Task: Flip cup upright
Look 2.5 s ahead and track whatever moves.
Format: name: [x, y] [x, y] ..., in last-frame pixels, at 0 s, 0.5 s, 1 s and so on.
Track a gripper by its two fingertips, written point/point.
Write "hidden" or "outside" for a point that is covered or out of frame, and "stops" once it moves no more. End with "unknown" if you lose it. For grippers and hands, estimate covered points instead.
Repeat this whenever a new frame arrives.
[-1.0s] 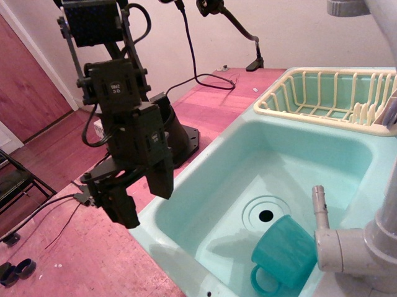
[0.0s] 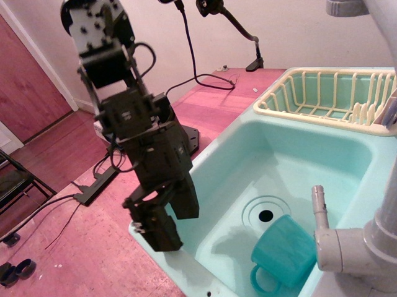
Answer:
teal plastic cup: [284, 254] [284, 254] [284, 254] [282, 251] [272, 235] [261, 219]
black robot gripper: [174, 249]/[192, 217] [181, 228]/[191, 207] [207, 213]/[213, 192] [257, 226]/[258, 201] [256, 231]/[254, 201] [256, 237]/[250, 201]

